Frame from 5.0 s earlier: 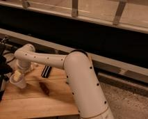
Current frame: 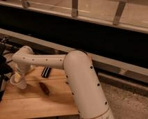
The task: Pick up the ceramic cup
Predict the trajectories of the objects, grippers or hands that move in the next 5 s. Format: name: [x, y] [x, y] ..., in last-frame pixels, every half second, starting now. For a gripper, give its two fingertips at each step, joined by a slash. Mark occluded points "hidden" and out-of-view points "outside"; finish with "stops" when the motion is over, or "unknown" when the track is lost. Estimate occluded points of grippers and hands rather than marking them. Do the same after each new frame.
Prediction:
robot's right gripper: [17, 82]/[29, 71] [17, 83]/[29, 72] [17, 82]/[29, 71] [17, 83]/[29, 72] [17, 84]/[29, 72] [18, 82]/[28, 73] [21, 78]/[23, 75] [21, 78]/[24, 75] [19, 80]/[25, 73] [18, 81]/[26, 72] [21, 78]/[25, 74]

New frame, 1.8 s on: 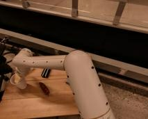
robot's right gripper: [17, 83]/[29, 72] [17, 84]/[29, 72] [19, 79]/[24, 74] [21, 77]/[22, 76] [20, 79]/[25, 74] [18, 81]/[27, 72] [20, 79]/[25, 73] [20, 78]/[24, 73] [20, 77]/[24, 73] stops

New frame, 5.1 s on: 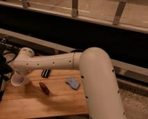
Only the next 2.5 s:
white cup: [20, 80] [20, 79] [20, 79] [20, 78] [21, 78] [23, 78]
robot's right gripper: [19, 77]/[23, 72] [19, 76]/[23, 72] [19, 76]/[23, 71] [20, 75]/[24, 71] [21, 75]/[26, 70] [23, 74]/[26, 70]

